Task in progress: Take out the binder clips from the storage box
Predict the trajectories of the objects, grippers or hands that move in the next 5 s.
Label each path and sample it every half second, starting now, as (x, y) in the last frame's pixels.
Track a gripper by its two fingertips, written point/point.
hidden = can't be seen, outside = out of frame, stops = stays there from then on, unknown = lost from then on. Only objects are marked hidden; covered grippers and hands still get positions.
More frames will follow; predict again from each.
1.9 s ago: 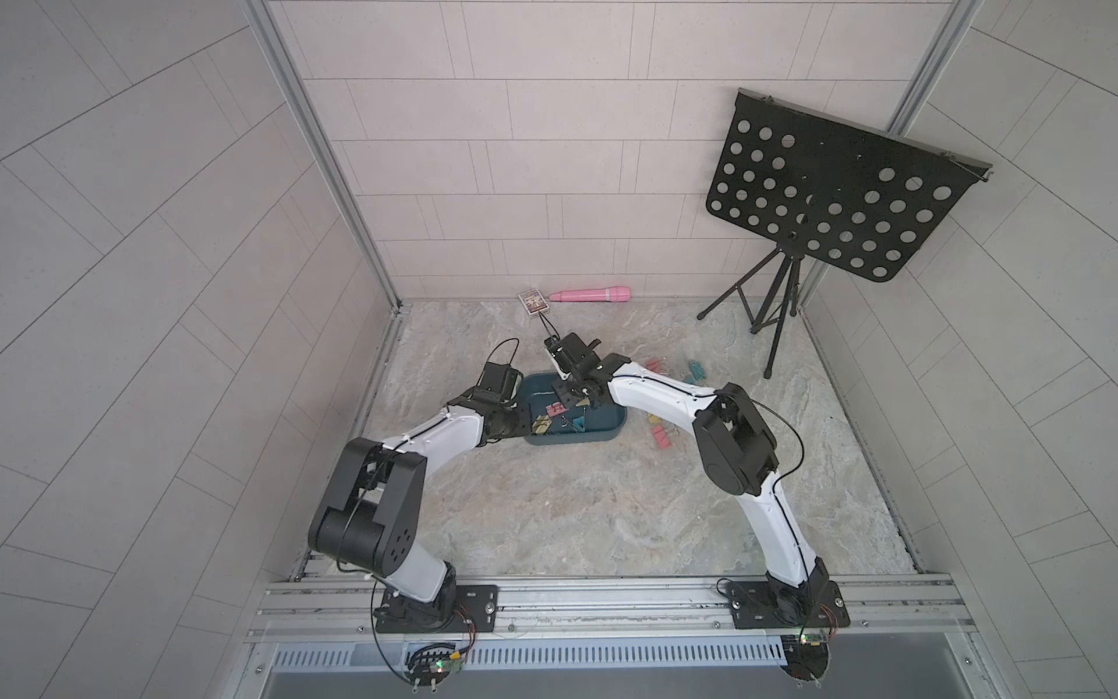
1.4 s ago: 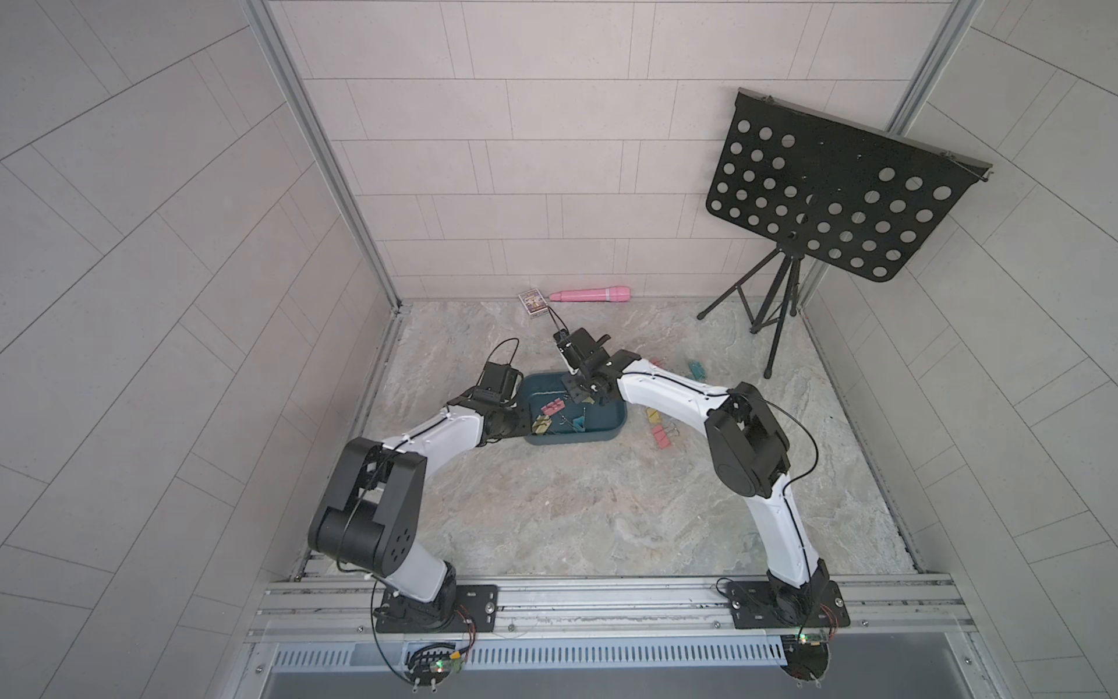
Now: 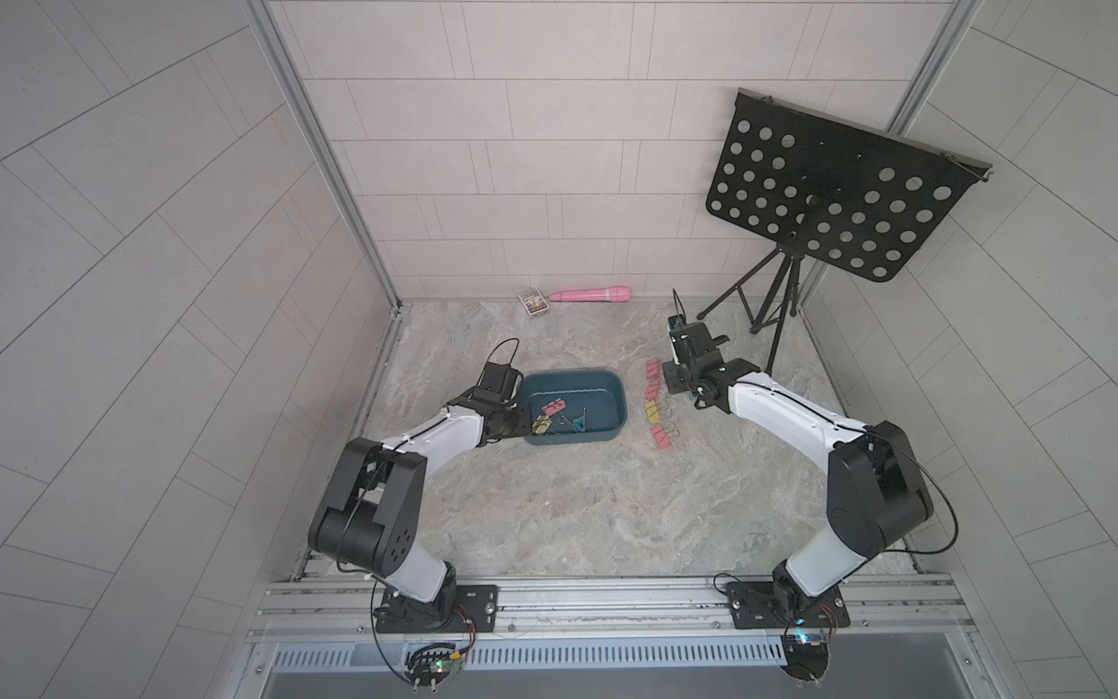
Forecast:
right gripper: (674, 388)/(681, 384) (678, 391)/(685, 388) (681, 395)/(688, 391) (685, 398)/(692, 395) (683, 399)/(690, 396) (682, 400)/(689, 396) (681, 402)/(688, 398) (680, 405)/(688, 400) stops

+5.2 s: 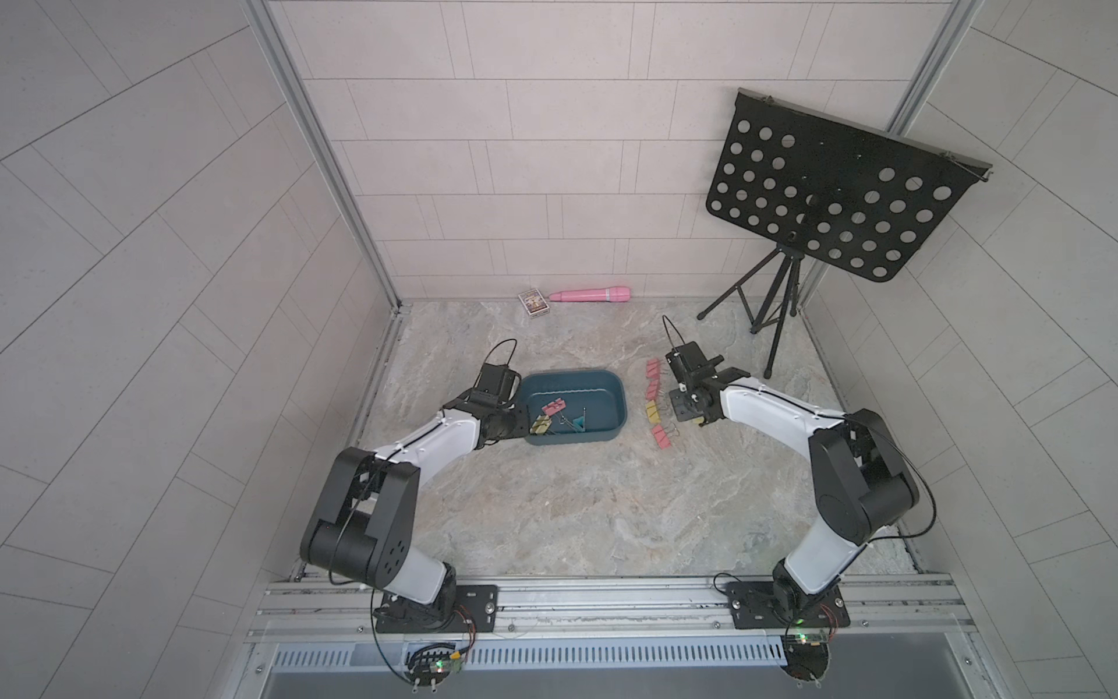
yellow binder clip: (542, 425) (542, 425) (542, 425) (542, 425) (542, 425) (540, 425) (541, 422) (546, 409) (574, 387) (652, 367) (685, 376)
right gripper: (680, 414)/(693, 407) (637, 402)/(635, 390) (584, 411)/(575, 399) (557, 423)/(550, 412) (550, 426)/(543, 417) (547, 426)/(543, 419) (549, 424)/(546, 418) (555, 412)/(553, 407) (583, 390)/(581, 384) (660, 370)/(659, 365) (693, 380)/(692, 375)

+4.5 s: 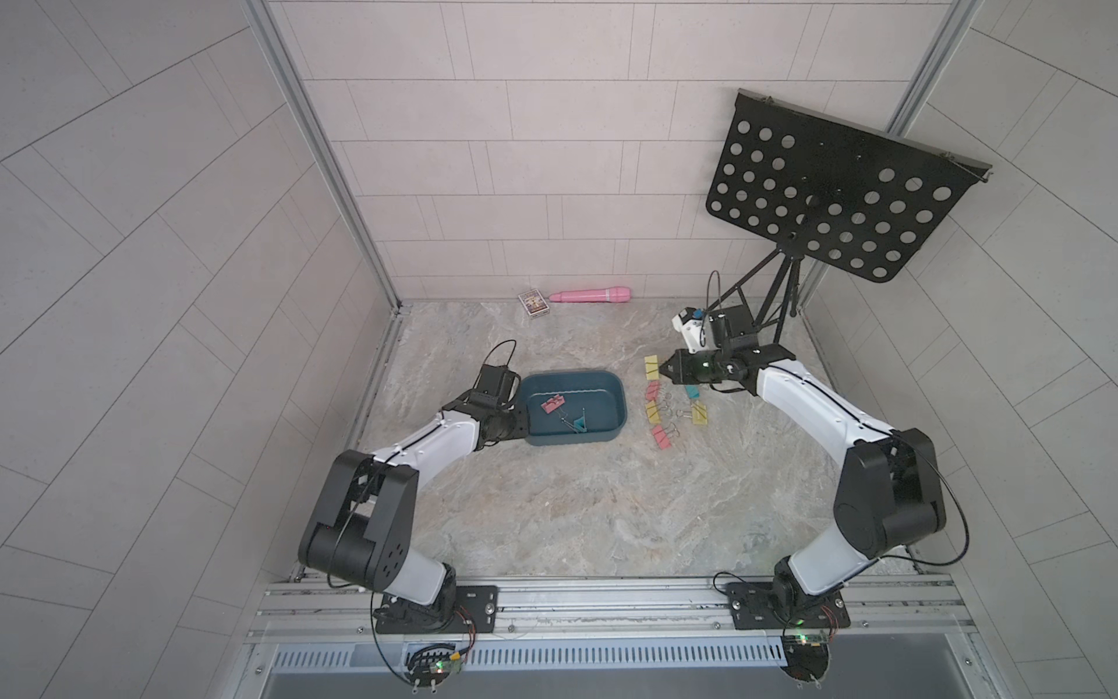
yellow binder clip: (652, 367) (685, 376) (712, 383) (715, 383) (719, 384) (722, 384) (723, 383) (723, 383) (723, 383) (723, 383) hidden
right gripper: (660, 370)/(659, 365) (693, 380)/(692, 375) (720, 388)/(719, 382) (724, 386)/(722, 380) (727, 384)/(725, 379) (731, 384)/(728, 377) (737, 388)/(732, 377) (723, 389)/(716, 377) (678, 387)/(671, 376) (628, 390)/(620, 381) (583, 399)/(574, 389)

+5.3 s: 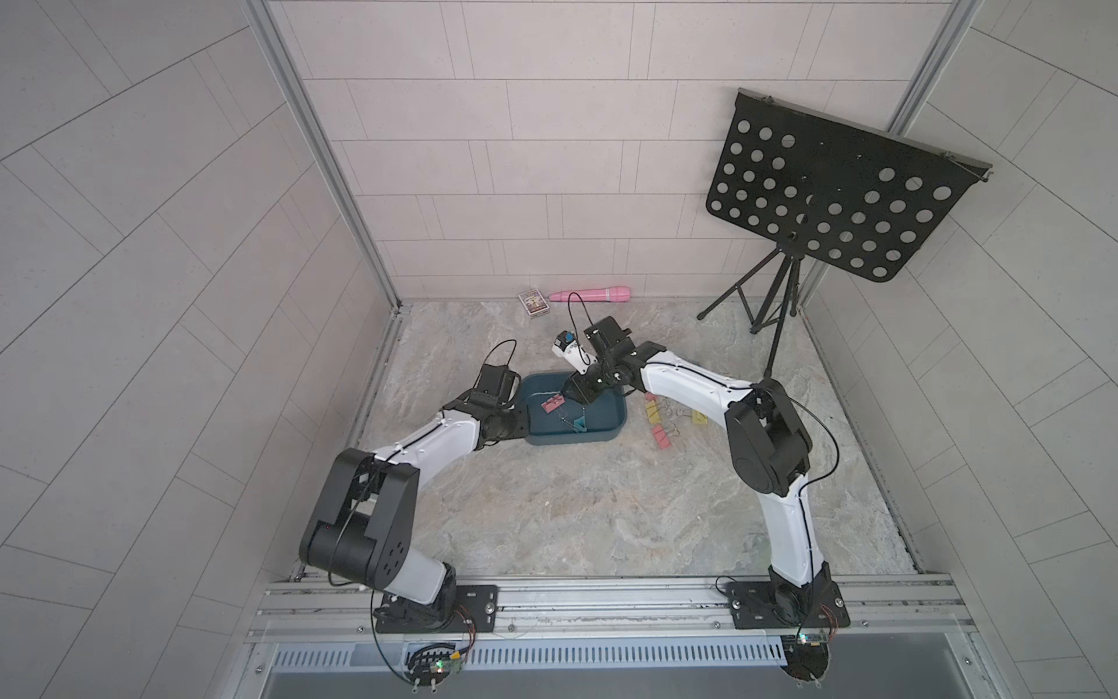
pink binder clip: (552, 404) (552, 404) (552, 404) (552, 404) (551, 404) (550, 399) (553, 393) (564, 388) (588, 373) (611, 363) hidden
right gripper: (570, 402)/(561, 391) (560, 405)/(552, 395) (559, 411)/(550, 400) (559, 410)/(550, 400) (557, 408)/(551, 400) (557, 402)/(553, 397) (561, 397)/(558, 391) (571, 392)/(568, 387) (596, 380)/(593, 374) (636, 378)/(635, 373) (681, 393)/(684, 389)

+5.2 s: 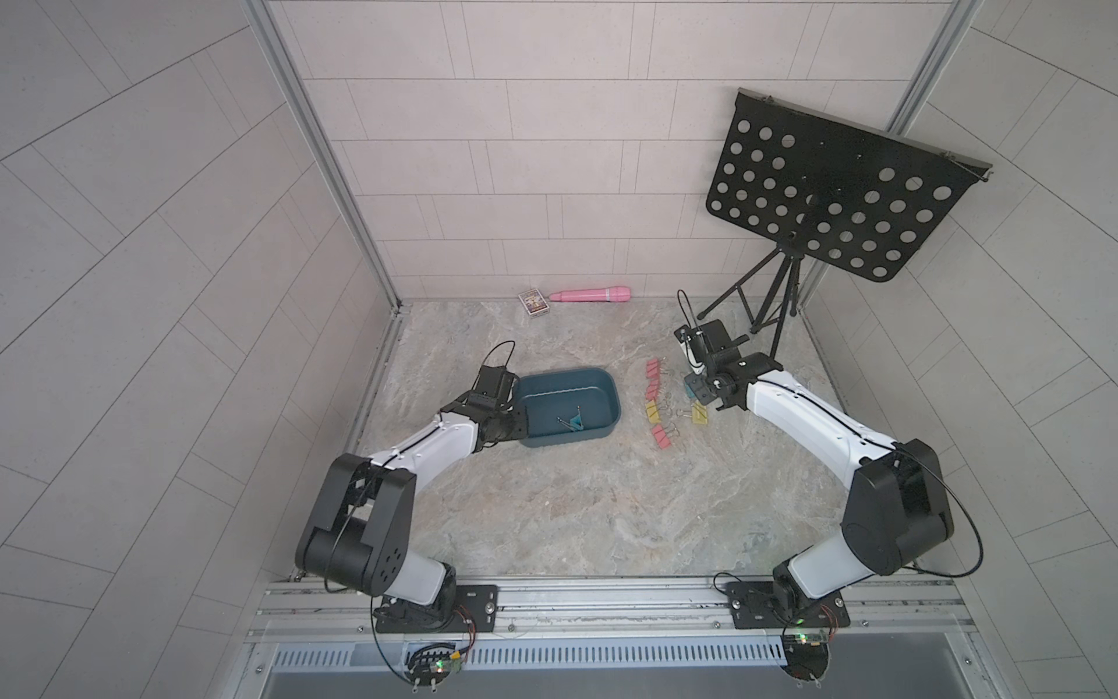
right gripper: (702, 400)/(707, 397) (711, 408)/(717, 404) (716, 416)/(721, 413) (718, 421)/(723, 417) (718, 424)/(724, 419) (716, 426)/(727, 418) (712, 422)/(726, 413) (704, 409)/(717, 401) (668, 405)/(661, 392) (617, 411)/(602, 398) (595, 421)/(581, 409)

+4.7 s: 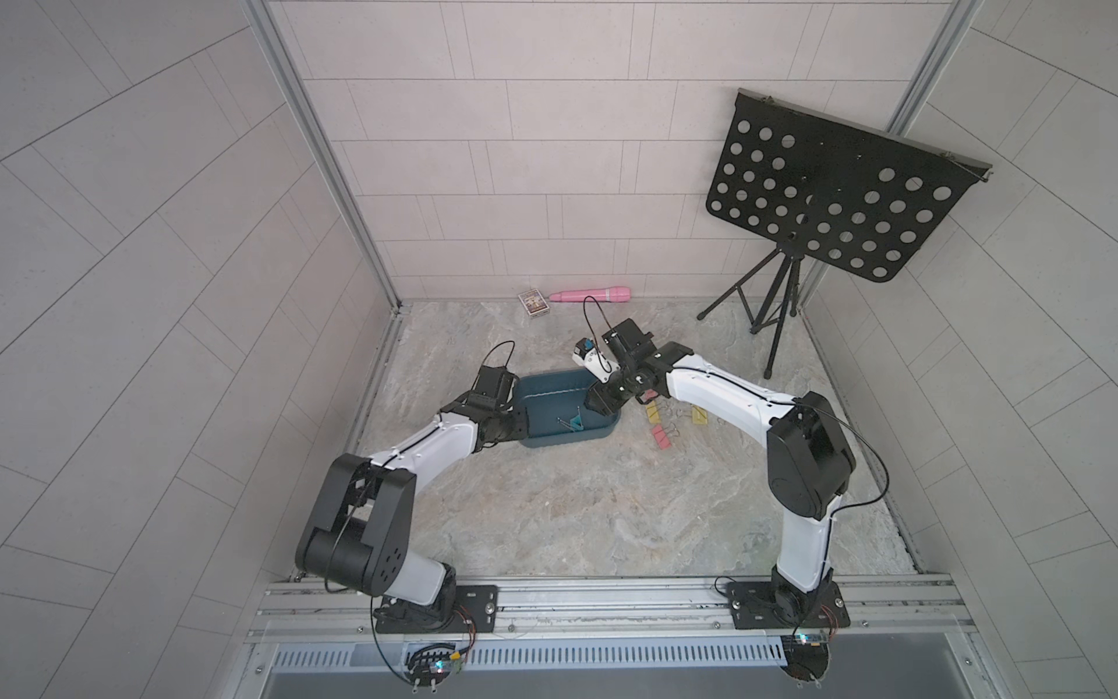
right gripper: (599, 414)/(585, 402) (592, 424)/(579, 412) (586, 430)/(573, 416) (581, 429)/(572, 417) (580, 422)/(574, 416) (583, 407)/(578, 402) (587, 403)/(580, 396) (591, 402)/(582, 393) (595, 400)/(585, 390) (593, 404)/(581, 394) (587, 409)/(576, 398)

